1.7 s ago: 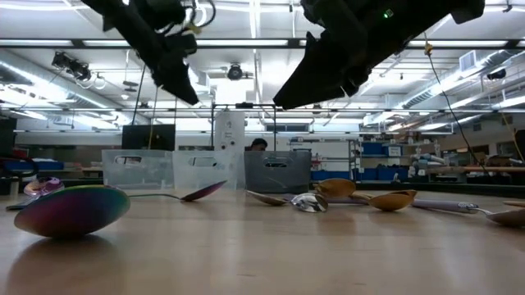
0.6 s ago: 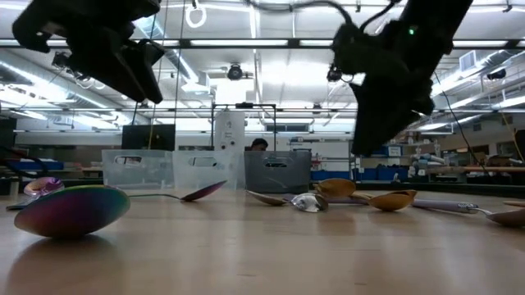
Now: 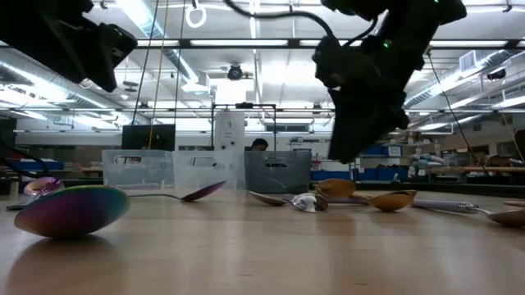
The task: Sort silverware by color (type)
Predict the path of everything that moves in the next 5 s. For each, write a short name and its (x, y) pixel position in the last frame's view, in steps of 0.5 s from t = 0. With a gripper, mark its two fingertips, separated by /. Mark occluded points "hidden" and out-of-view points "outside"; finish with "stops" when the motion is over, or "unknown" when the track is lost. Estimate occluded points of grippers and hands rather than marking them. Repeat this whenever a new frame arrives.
wooden spoon: (332, 188) (332, 188) (332, 188) (332, 189) (328, 185) (302, 130) (261, 75) (235, 48) (225, 42) (221, 52) (220, 74)
robot's left gripper: (112, 89)/(81, 81) (106, 87)/(73, 78) (115, 97)/(90, 94) (121, 99)/(97, 98) (121, 98)/(98, 97) (151, 103)/(132, 110) (216, 66)/(204, 81) (222, 90)/(210, 107) (214, 105)/(212, 107) stops
robot's right gripper: (331, 158)/(342, 163) (331, 146)/(331, 144) (337, 179)/(333, 169) (346, 204)/(339, 190) (338, 196)/(337, 193) (309, 132)/(308, 132) (264, 60)/(265, 60) (237, 19)/(238, 20) (234, 12)/(234, 13) outside (234, 9)/(243, 39)

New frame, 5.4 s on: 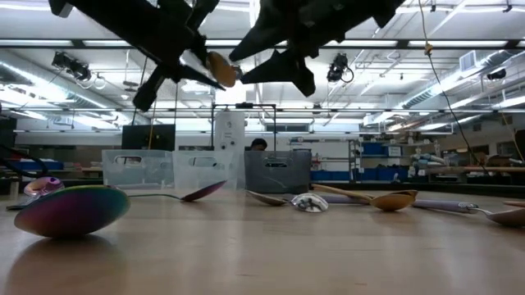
wooden spoon: (219, 70) (235, 54) (214, 101) (194, 149) (174, 196) (174, 196) (174, 196) (171, 196) (174, 193) (183, 166) (193, 139)
iridescent metal spoon: (175, 194) (175, 194) (175, 194) (175, 194) (175, 194) (175, 194) (175, 194) (175, 194) (157, 193) (151, 193) (144, 193)
robot's left gripper: (228, 84)/(226, 86) (240, 63)/(239, 66) (244, 58)/(239, 68) (207, 113)/(205, 115) (201, 137)/(201, 138) (181, 163)/(180, 165) (186, 182)/(194, 181) (173, 200)/(183, 200) (164, 204)/(165, 204) (170, 177)/(170, 177) (197, 133)/(198, 133)
robot's right gripper: (232, 59)/(242, 81) (226, 51)/(233, 70) (228, 59)/(228, 59) (255, 103)/(256, 104) (259, 103)/(260, 104) (259, 98)/(260, 99) (258, 106)/(260, 107) stops

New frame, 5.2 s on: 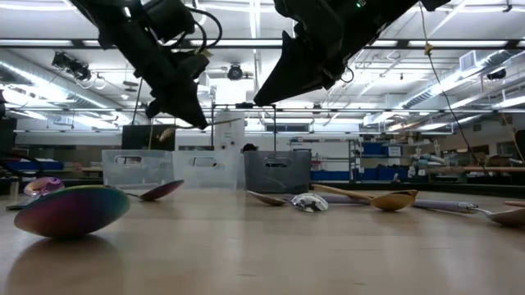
wooden spoon: (197, 128) (213, 106) (209, 149) (206, 170) (205, 182) (205, 187) stops
robot's left gripper: (205, 126)/(206, 125) (217, 107)/(218, 106) (215, 152)/(216, 151) (212, 164)/(214, 164) (221, 130)/(225, 129) (195, 116)/(195, 114) (156, 130)/(149, 130) (130, 175)/(119, 178) (135, 192)/(122, 195) (113, 202)/(111, 202) (131, 194)/(129, 195)

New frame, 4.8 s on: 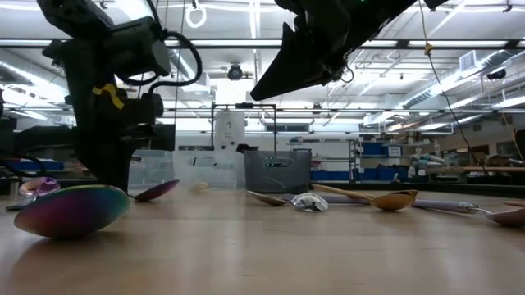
iridescent metal spoon: (138, 193) (146, 185) (156, 171) (171, 155) (188, 138) (207, 107) (233, 95) (235, 93) (246, 92) (256, 98) (259, 104)
robot's left gripper: (121, 198)/(119, 199) (141, 186)/(139, 187) (147, 175)/(145, 176) (173, 146)/(172, 147) (192, 129)/(191, 131) (214, 99)/(212, 101) (229, 86)/(228, 88) (232, 85)/(231, 87) (238, 75)/(238, 75) (225, 87)/(220, 97) (206, 111)/(195, 129)
robot's right gripper: (255, 97)/(256, 98) (256, 98)/(257, 99) (242, 79)/(243, 80) (233, 82)/(234, 84) (227, 85)/(232, 93) (221, 78)/(229, 89) (217, 69)/(224, 82) (219, 68)/(226, 80) (220, 70)/(222, 73) (229, 80)/(231, 82) (234, 91)/(236, 93)

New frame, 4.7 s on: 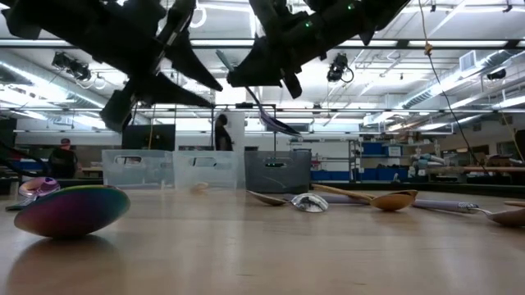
iridescent metal spoon: (257, 99) (261, 107) (275, 85) (285, 76) (285, 77) (278, 90) (277, 115) (275, 143) (276, 159) (277, 179) (277, 179)
robot's left gripper: (220, 89)/(212, 106) (196, 118)/(184, 136) (159, 111)/(148, 125) (152, 4)/(148, 5) (126, 9)/(124, 0) outside (125, 6)/outside (129, 35)/(124, 26) (129, 35)/(124, 27) (129, 37)/(124, 28) (128, 42)/(123, 33)
robot's right gripper: (230, 83)/(232, 85) (235, 92)/(237, 95) (249, 78)/(251, 80) (266, 44)/(268, 47) (263, 62)/(265, 64) (257, 64)/(258, 67) (252, 86)/(253, 88) (256, 125)/(257, 126) (260, 140)/(264, 142) (264, 133)/(268, 136) (268, 106)/(271, 111)

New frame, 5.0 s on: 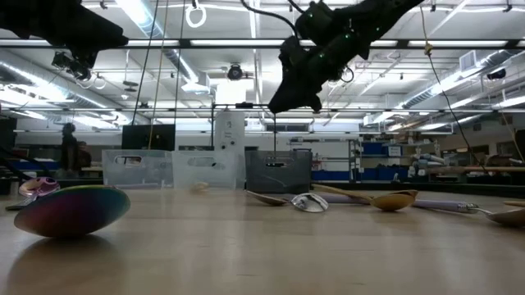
silver spoon with lavender handle: (472, 211) (472, 211) (472, 211) (472, 211) (472, 211) (472, 211) (472, 211) (472, 211) (457, 195) (429, 168) (378, 143)
robot's left gripper: (128, 42)/(123, 33) (130, 72)/(123, 65) (133, 84)/(127, 78) (140, 75)/(134, 69) (153, 52)/(149, 47) (152, 54)/(148, 50) (152, 55)/(148, 52) (152, 55)/(148, 52) (152, 55)/(148, 51) (151, 54)/(147, 50) (152, 71)/(146, 66)
robot's right gripper: (268, 106)/(271, 111) (269, 102)/(271, 108) (302, 118)/(305, 121) (370, 143)/(375, 145) (428, 143)/(434, 144) (431, 170)/(447, 175) (445, 183)/(470, 187) (465, 218)/(490, 218) (473, 217)/(478, 217) (450, 188)/(455, 187) (365, 139)/(369, 141)

